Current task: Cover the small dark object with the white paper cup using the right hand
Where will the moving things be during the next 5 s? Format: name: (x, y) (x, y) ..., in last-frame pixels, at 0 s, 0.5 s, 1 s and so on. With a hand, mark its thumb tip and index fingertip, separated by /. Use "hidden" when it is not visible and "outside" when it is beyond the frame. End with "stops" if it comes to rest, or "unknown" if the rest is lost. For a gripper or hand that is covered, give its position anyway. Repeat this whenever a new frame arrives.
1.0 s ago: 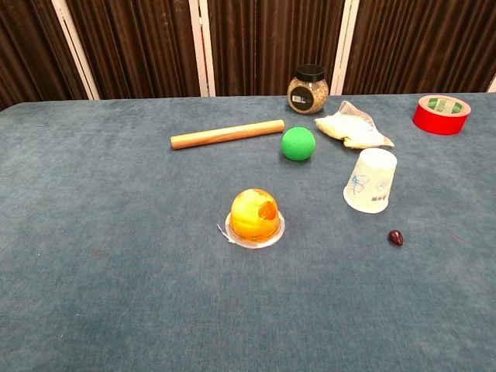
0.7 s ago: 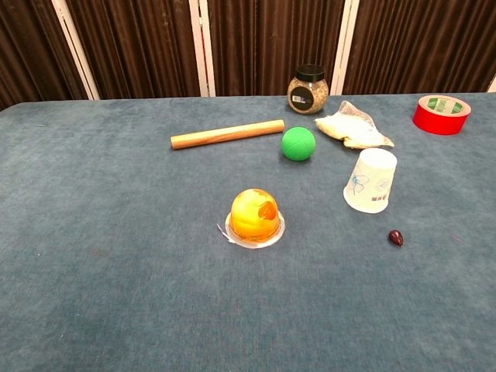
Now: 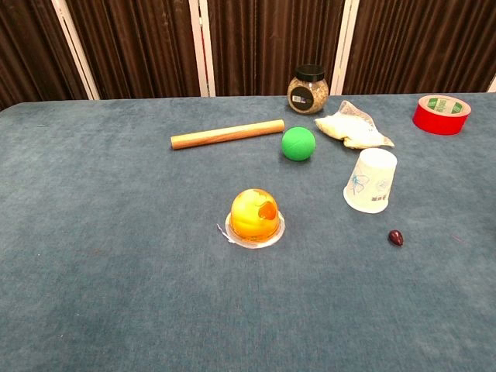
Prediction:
white paper cup: (370, 181) (370, 181) (370, 181) (370, 181) (372, 179) (375, 177) (409, 199) (401, 214) stops
right five-fingered robot hand: outside (453, 139)/(425, 75) (407, 180)/(381, 126) (387, 185)/(365, 143) (377, 177)/(363, 151) (380, 174)/(363, 150) (418, 197)/(393, 171) (414, 215)/(384, 182) (448, 212)/(401, 153) (481, 199)/(430, 132) outside

